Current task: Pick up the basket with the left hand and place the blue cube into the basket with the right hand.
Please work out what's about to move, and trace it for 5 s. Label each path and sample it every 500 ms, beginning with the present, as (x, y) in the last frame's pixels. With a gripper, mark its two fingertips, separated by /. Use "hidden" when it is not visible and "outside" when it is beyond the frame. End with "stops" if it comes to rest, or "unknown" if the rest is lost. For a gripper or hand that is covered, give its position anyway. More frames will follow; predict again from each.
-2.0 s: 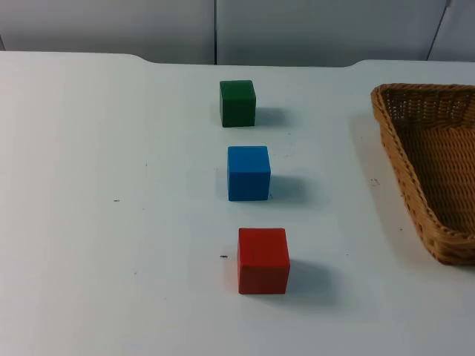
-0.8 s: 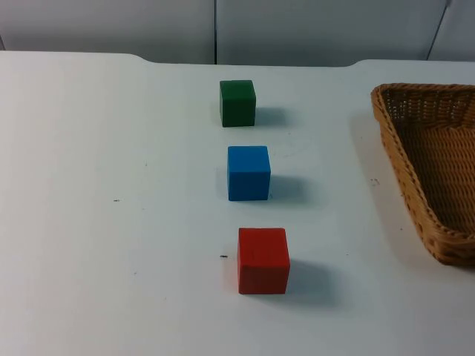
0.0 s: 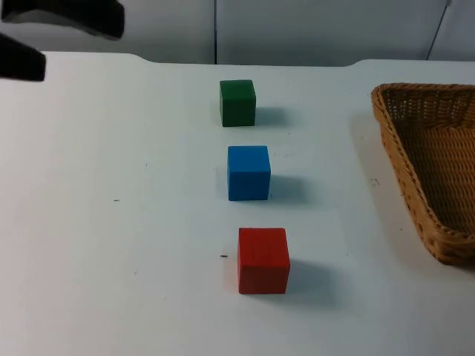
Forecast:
wicker basket: (462, 169) (462, 169) (462, 169) (462, 169) (462, 169) (462, 169) (471, 175) (470, 140) (465, 94) (460, 48) (403, 74)
robot's left gripper: (52, 65)/(115, 34) (229, 51)/(294, 28) (332, 120)/(397, 105) (362, 157)/(425, 148) (377, 176)/(443, 167) (401, 193)/(469, 185) (434, 180)/(442, 178) (429, 149)/(437, 147) (397, 89)/(405, 86) (393, 55)/(402, 51) (360, 66)/(368, 61)

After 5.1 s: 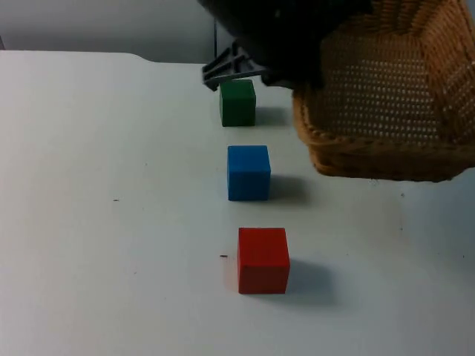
wicker basket: (390, 83) (234, 108) (148, 145) (84, 169) (52, 175) (46, 178) stops
blue cube: (249, 173) hidden hidden (249, 173) (249, 173) (249, 173) (249, 173) (249, 173) (250, 173) (254, 172) (258, 155)
robot's left gripper: (321, 81)/(329, 77) (148, 102)/(157, 99) outside/(7, 146) outside outside stops
robot's right gripper: outside outside outside outside outside (309, 44)/(379, 37) (225, 84)/(294, 85) (224, 159)/(289, 165) (223, 163)/(284, 174) (235, 170)/(271, 176) (235, 170)/(271, 174)

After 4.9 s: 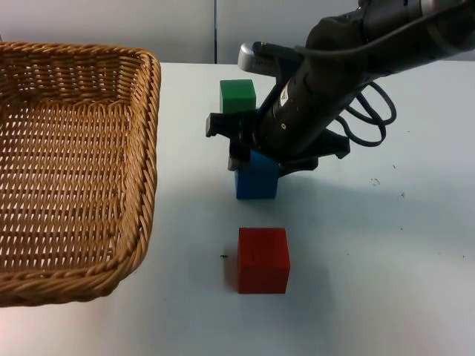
wicker basket: (47, 174) (47, 174) (47, 174) (47, 174) (48, 173) (49, 172) (50, 173) (50, 174) (45, 165) (48, 153) (66, 161)
blue cube: (257, 171) (260, 88) hidden (89, 0) (66, 65) (74, 128) (72, 132) (70, 135) (61, 126) (65, 119) (86, 134)
robot's right gripper: (235, 170)/(271, 174) (236, 84)/(275, 89) outside outside (20, 54)/(78, 40) (35, 131)/(84, 112) (34, 145)/(81, 125) (22, 119)/(91, 91) outside outside outside

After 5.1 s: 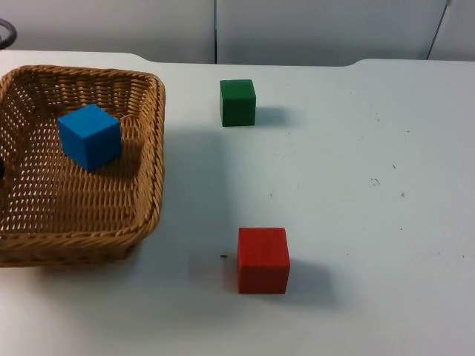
wicker basket: (69, 163) (69, 170) (69, 176) (69, 180) stops
blue cube: (90, 137) (91, 143) (92, 150) (92, 154) stops
robot's left gripper: outside outside outside outside/(5, 182) outside outside outside outside outside outside outside

